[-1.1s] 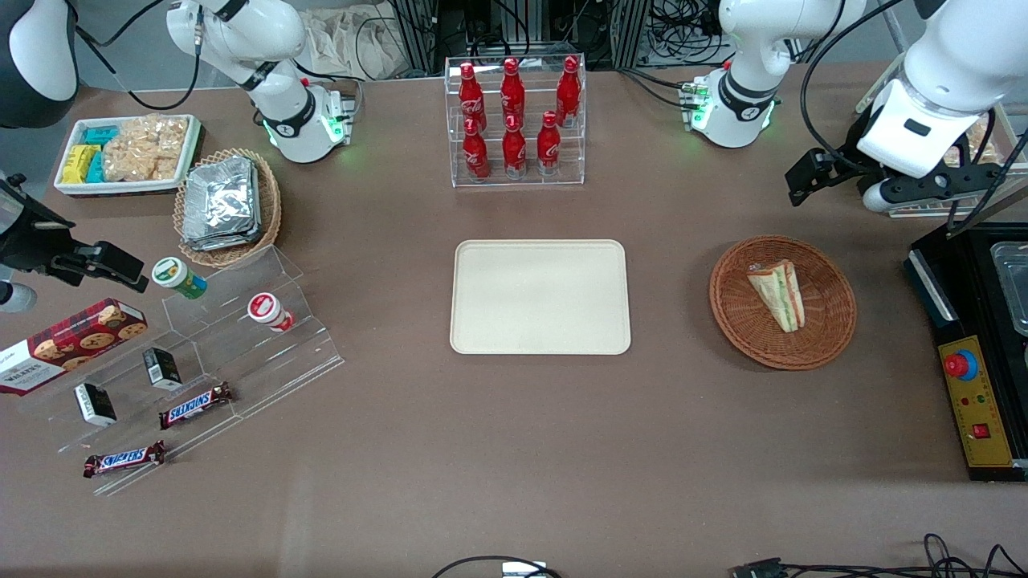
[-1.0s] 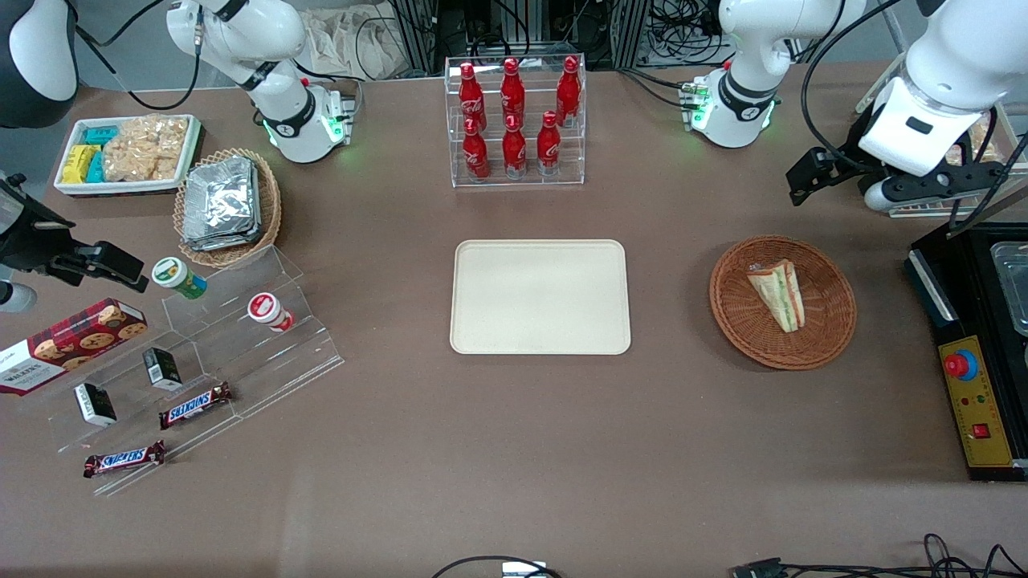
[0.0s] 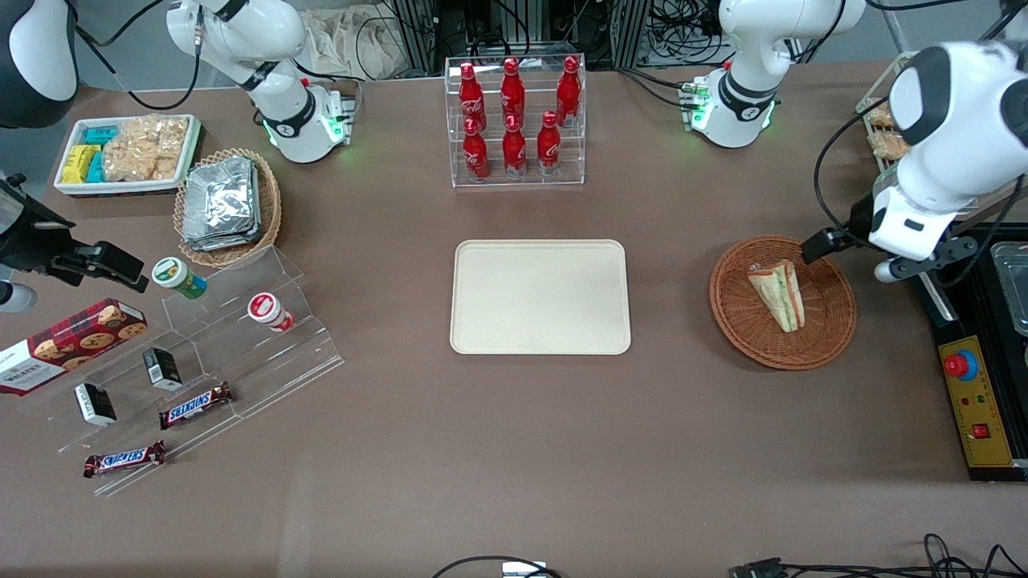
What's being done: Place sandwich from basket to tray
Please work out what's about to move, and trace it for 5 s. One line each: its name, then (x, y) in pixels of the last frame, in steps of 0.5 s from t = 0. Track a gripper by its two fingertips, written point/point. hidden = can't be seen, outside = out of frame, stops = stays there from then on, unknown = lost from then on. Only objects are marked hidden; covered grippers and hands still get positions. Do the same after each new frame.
wrapped triangular sandwich: (777, 295) (777, 295) (777, 295) (779, 295) (810, 271) (860, 238) (739, 233) (665, 264) (623, 302) (606, 313) (601, 313)
gripper: (807, 258)/(855, 242) (776, 280)/(815, 265) (761, 294)/(796, 280) (769, 293)/(782, 288) (807, 257)/(816, 254) (865, 217)/(876, 217) (730, 209)/(740, 209) (653, 242)/(663, 242) (612, 286)/(620, 286) (601, 303)/(609, 304) (590, 302)/(608, 302)

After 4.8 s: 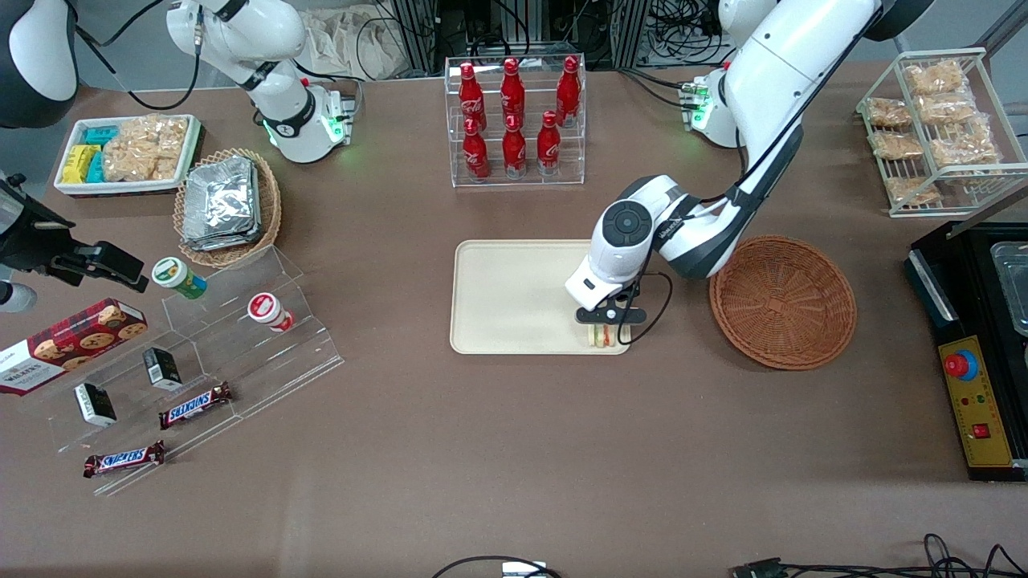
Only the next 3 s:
gripper: (596, 303)/(605, 303) (581, 301)/(617, 301) (573, 297)/(616, 298) (630, 278)/(683, 277) (787, 275)/(847, 269) (807, 260)/(866, 255) (827, 234)/(889, 230)

